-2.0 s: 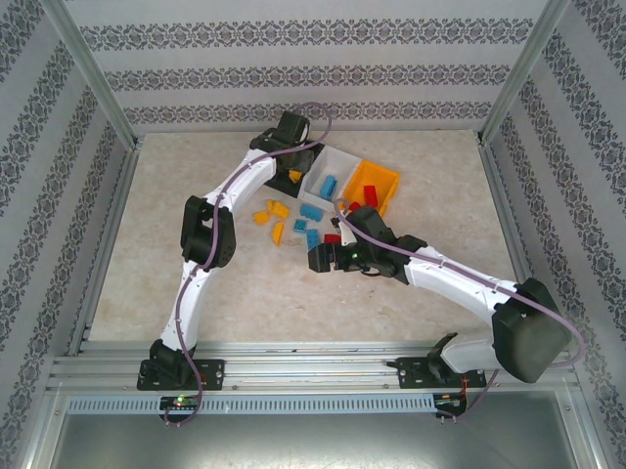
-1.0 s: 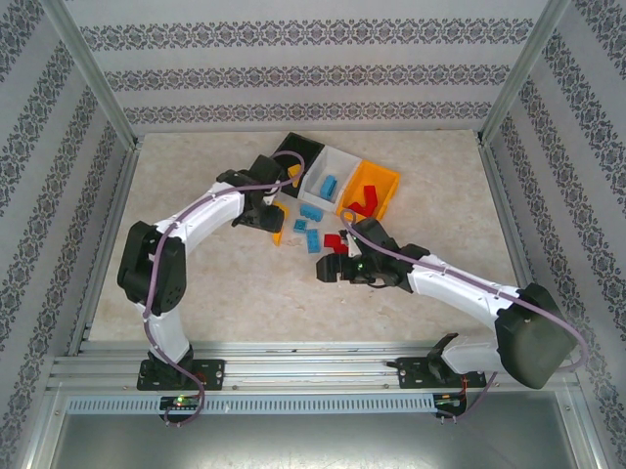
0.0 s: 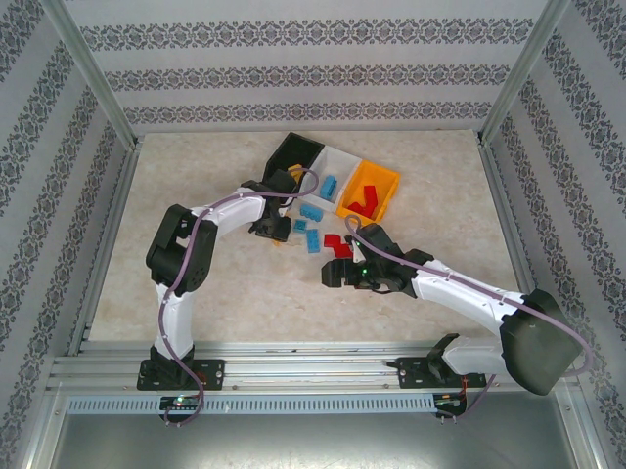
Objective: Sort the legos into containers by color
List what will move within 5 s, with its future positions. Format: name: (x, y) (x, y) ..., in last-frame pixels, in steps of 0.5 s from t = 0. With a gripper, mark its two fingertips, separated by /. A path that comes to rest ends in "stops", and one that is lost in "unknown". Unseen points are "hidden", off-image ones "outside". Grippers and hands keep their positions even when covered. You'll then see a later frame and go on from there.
long yellow lego: (278, 232) (279, 221) hidden hidden hidden (297, 166) stops
robot's left gripper: (272, 235)/(280, 237) (273, 220)/(279, 222) (280, 155)/(286, 157) (290, 157)/(298, 160) (285, 159)/(301, 163) (258, 190)/(278, 193) (228, 242)/(251, 243) (223, 251)/(246, 251) stops
robot's right gripper: (325, 277)/(349, 279) (324, 277)/(349, 278) (322, 274)/(346, 275) (322, 270)/(346, 271) (322, 269)/(346, 270) (315, 259)/(339, 259) (301, 243)/(324, 237) (300, 241)/(322, 233) (305, 244)/(323, 236) (306, 243)/(321, 237) (311, 245)/(321, 241)

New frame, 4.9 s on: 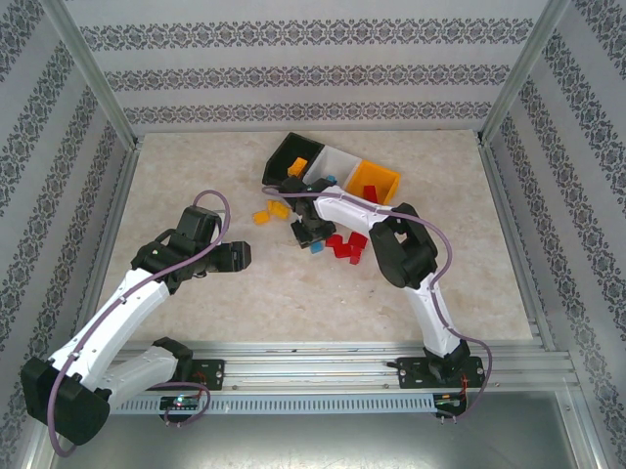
long blue lego: (315, 240) (320, 212) (333, 167) stops
robot's left gripper: (221, 254)/(245, 254) (221, 257)/(245, 256) (225, 262)/(249, 262) (226, 262)/(250, 261) (241, 266)/(264, 265) (248, 271)/(271, 269) (245, 270)/(269, 268) (244, 273)/(269, 271) (261, 280)/(282, 273) (270, 279)/(288, 270) (269, 278)/(288, 268)
robot's right gripper: (309, 243)/(319, 239) (314, 212)/(325, 210) (328, 164)/(339, 164) (329, 168)/(347, 169) (345, 228)/(370, 227) (344, 255)/(369, 257) (349, 256)/(359, 257) (360, 242)/(367, 242) (382, 175)/(390, 177) (369, 179)/(377, 181) (363, 177)/(383, 181)

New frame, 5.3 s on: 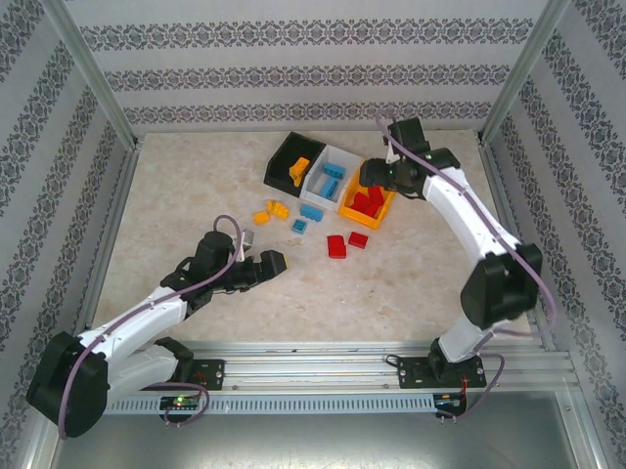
square red lego: (358, 240) (358, 240) (358, 240) (358, 241) (359, 241) (359, 241) hidden hidden (365, 191) (365, 191) hidden
robot's left gripper: (267, 274)/(287, 264) (263, 273)/(284, 264) (260, 276)/(281, 267) (254, 279)/(276, 270) (252, 280)/(274, 271) (252, 279)/(274, 271) (252, 281)/(273, 272) (252, 284)/(274, 274) (248, 283)/(272, 274) (247, 284)/(272, 275) (238, 283)/(267, 276)
robot's right gripper: (366, 178)/(391, 182) (351, 245)/(379, 244) (351, 242)/(378, 248) (348, 237)/(374, 245) (349, 238)/(367, 244) (352, 240)/(367, 244) (360, 229)/(377, 233) (367, 183)/(383, 187) (361, 186)/(377, 190) (359, 185)/(379, 190) (340, 216)/(365, 215)

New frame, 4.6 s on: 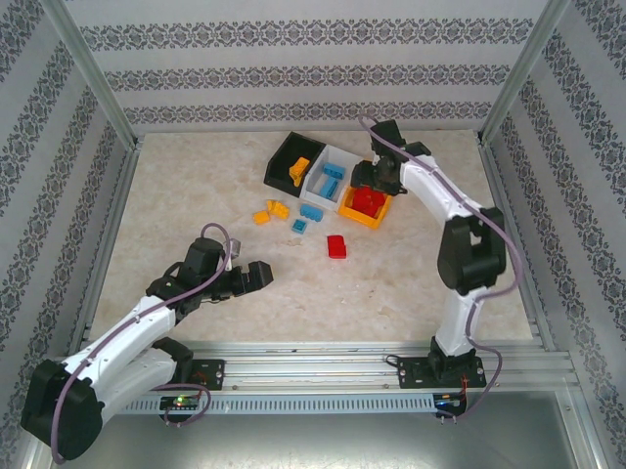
square red lego: (337, 251) (337, 251) hidden hidden hidden hidden hidden (374, 193) hidden (377, 195) (377, 195)
robot's left gripper: (246, 283)/(271, 275) (235, 283)/(265, 277) (228, 281)/(260, 276) (228, 283)/(259, 278) (228, 283)/(259, 279) (230, 287)/(261, 282) (233, 288)/(264, 284) (234, 289)/(264, 285) (235, 288)/(265, 282) stops
robot's right gripper: (358, 183)/(379, 188) (337, 230)/(363, 228) (330, 256)/(356, 254) (328, 259)/(352, 257) (332, 256)/(348, 255) (345, 229)/(361, 229) (363, 180)/(378, 182) (360, 186)/(380, 189) (342, 190)/(369, 189) (322, 247)/(349, 242) (323, 244)/(347, 241)

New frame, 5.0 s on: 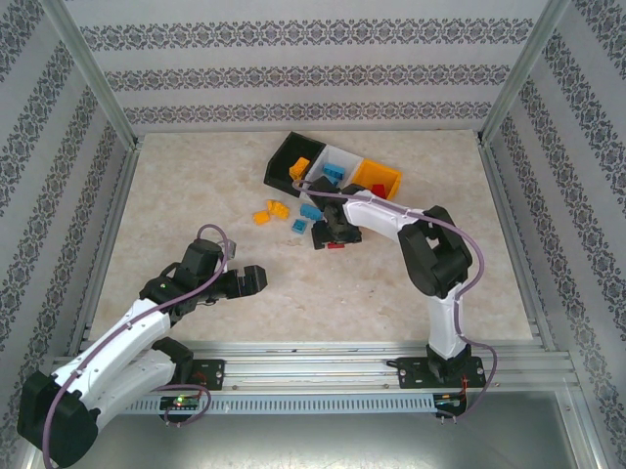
square red lego: (335, 241) (335, 241) (336, 242) (338, 228) hidden hidden (378, 189) stops
robot's left gripper: (234, 283)/(264, 278) (233, 284)/(263, 279) (232, 283)/(261, 278) (232, 283)/(261, 278) (233, 284)/(263, 279) (234, 283)/(265, 278) (243, 269)/(273, 264) (263, 250)/(293, 253) (276, 239)/(304, 245) (285, 227)/(309, 235) (290, 225)/(307, 232)
robot's right gripper: (323, 244)/(347, 241) (326, 244)/(345, 241) (328, 243)/(342, 241) (330, 229)/(345, 227) (357, 179)/(373, 179) (373, 181)/(387, 182) (367, 190)/(390, 192) (350, 237)/(378, 236) (367, 263)/(395, 265) (370, 254)/(397, 260) (368, 251)/(394, 257)

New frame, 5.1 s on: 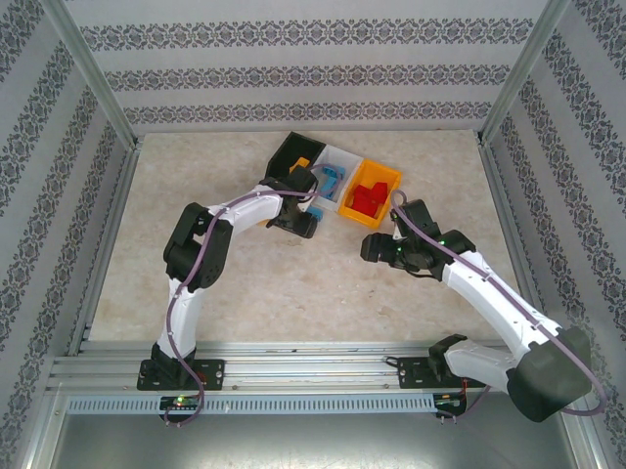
robot's left gripper: (291, 226)/(307, 232) (292, 228)/(301, 232) (298, 207)/(308, 209) (319, 168)/(329, 169) (301, 159)/(311, 160) (296, 160)/(306, 160) (317, 164)/(326, 165) (317, 167)/(332, 167) (287, 207)/(315, 214) (296, 204)/(324, 212) (303, 206)/(325, 215)

